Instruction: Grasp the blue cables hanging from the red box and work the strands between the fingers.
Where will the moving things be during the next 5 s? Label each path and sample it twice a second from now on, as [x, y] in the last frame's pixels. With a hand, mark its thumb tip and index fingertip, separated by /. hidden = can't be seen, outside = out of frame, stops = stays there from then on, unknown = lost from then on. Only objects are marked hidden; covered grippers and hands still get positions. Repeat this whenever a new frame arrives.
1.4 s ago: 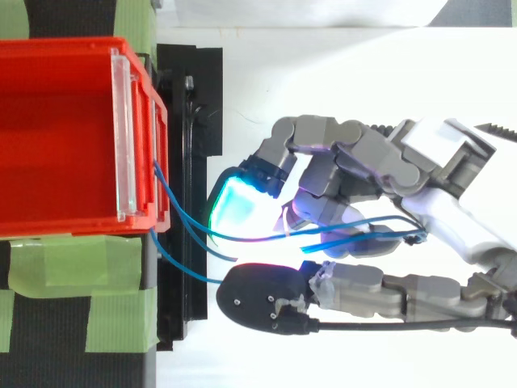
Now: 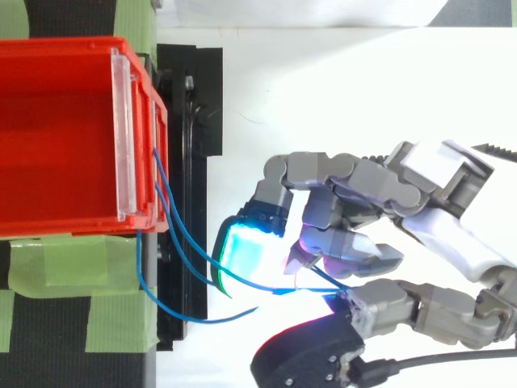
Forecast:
blue cables: [226, 272] [222, 269] [217, 266] stops
five-fingered robot hand: [256, 348]/[227, 293] [244, 331]/[231, 291] [231, 315]/[234, 288] [227, 316]/[236, 289] stops

